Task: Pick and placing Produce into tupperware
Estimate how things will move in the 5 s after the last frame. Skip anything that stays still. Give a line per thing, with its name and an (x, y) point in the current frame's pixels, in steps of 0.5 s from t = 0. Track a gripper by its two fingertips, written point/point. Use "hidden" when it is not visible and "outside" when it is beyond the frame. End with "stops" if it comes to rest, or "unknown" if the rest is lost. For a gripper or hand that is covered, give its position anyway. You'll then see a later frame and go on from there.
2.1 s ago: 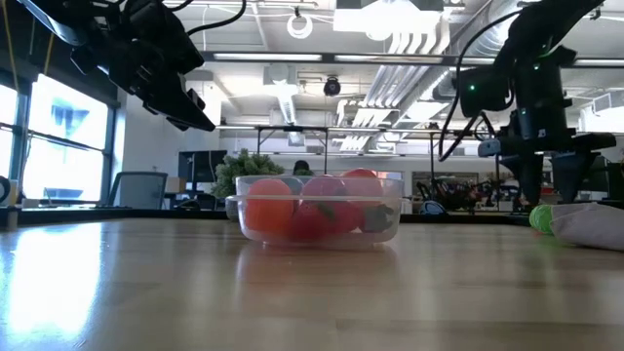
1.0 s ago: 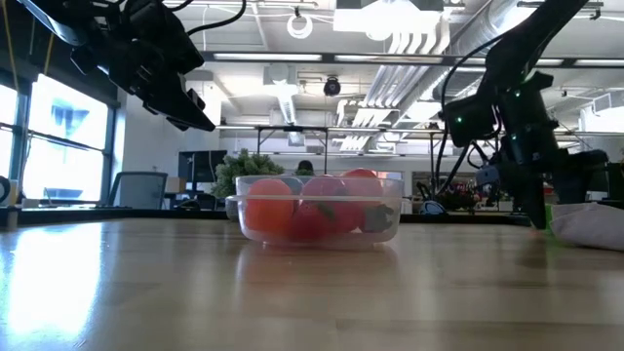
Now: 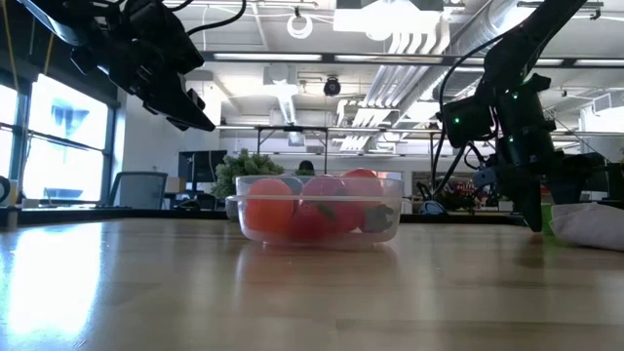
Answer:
green toy melon: (549, 219) (538, 215) (511, 193) (465, 133) (433, 62) (410, 4) (380, 82) (373, 145) (376, 162) (376, 164) (372, 166)
robot's right gripper: (537, 233)/(566, 228) (533, 233)/(560, 228) (497, 208)/(521, 206) (443, 139)/(462, 151) (419, 38)/(425, 65) outside/(399, 23) (368, 80)/(370, 105) (365, 150)/(366, 167) (371, 170)/(370, 184) (370, 171)/(370, 185) (364, 173)/(366, 187)

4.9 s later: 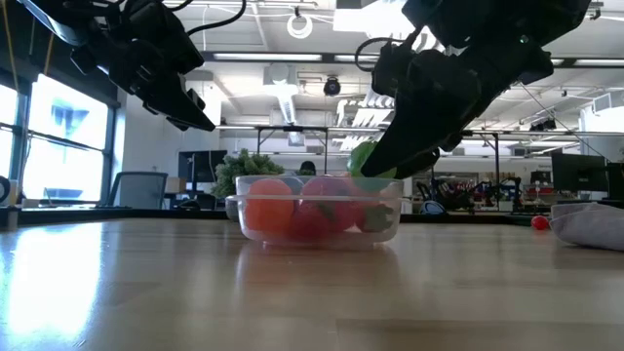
green toy melon: (372, 167) (370, 164) (368, 163) (368, 163) (367, 162) (367, 169) (368, 188) (370, 208) stops
robot's right gripper: (364, 174)/(366, 187) (363, 172)/(365, 186) (359, 169)/(361, 183) (358, 169)/(361, 182) (358, 170)/(361, 182) (356, 166)/(360, 182) (355, 164)/(360, 182) (336, 115)/(342, 142) (365, 94)/(389, 106) (451, 104)/(483, 104) (495, 159)/(532, 153)

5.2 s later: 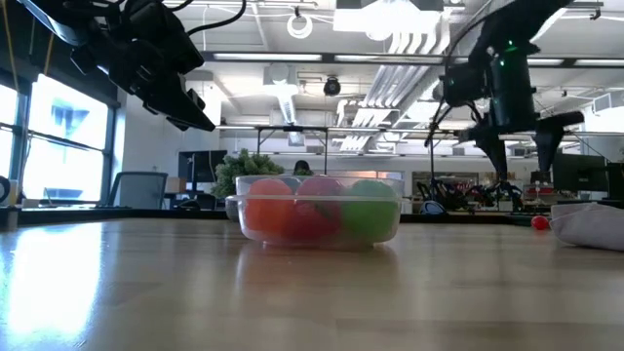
robot's right gripper: (505, 180)/(543, 175) (525, 200)/(566, 193) (515, 205)/(555, 201) (515, 212)/(556, 209) (515, 223)/(556, 222) (518, 229)/(553, 229) (520, 228)/(549, 229) (524, 227)/(546, 227) stops

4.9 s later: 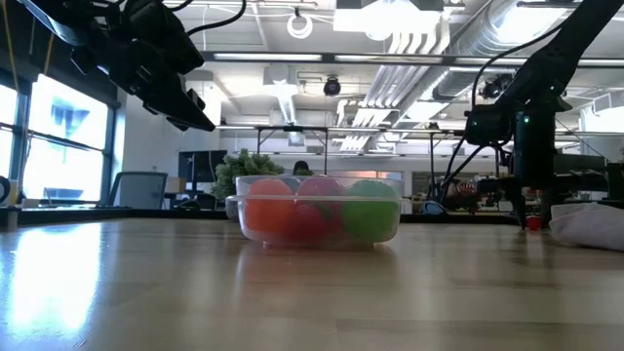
small red cherry tomato: (534, 223) (532, 223) (530, 223) (469, 144) (394, 44) hidden (324, 120) (331, 175) (332, 181) stops
robot's right gripper: (527, 229)/(543, 229) (525, 228)/(539, 229) (524, 228)/(537, 228) (470, 189)/(481, 191) (384, 41)/(388, 51) outside (312, 115)/(316, 122) (321, 177)/(326, 178) (324, 181)/(329, 183) (325, 182)/(331, 184) (319, 162)/(325, 165)

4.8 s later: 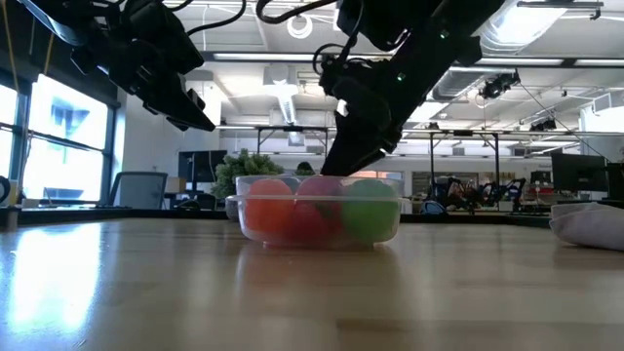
robot's left gripper: (212, 129)/(210, 127) (212, 129)/(210, 127) (212, 129)/(210, 127) (212, 129)/(210, 127) (212, 129)/(210, 127) (212, 129)/(210, 127) (212, 129)/(210, 127) (212, 129)/(210, 127) (212, 129)/(210, 127) (224, 116)/(222, 114) (225, 118)/(223, 115)
robot's right gripper: (323, 180)/(330, 182) (337, 89)/(341, 98) (436, 60)/(436, 60) (443, 101)/(443, 101) outside outside outside outside (494, 27)/(493, 28) (476, 99)/(476, 99) (476, 100)/(476, 100)

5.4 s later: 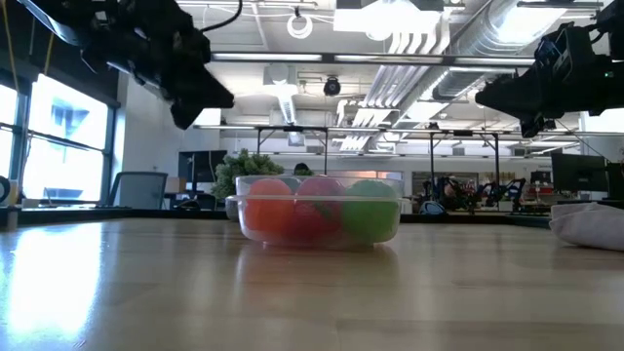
robot's left gripper: (234, 104)/(234, 99) (215, 133)/(217, 129) (184, 16)/(180, 6) outside outside (143, 23)/(137, 17) (150, 71)/(145, 67) stops

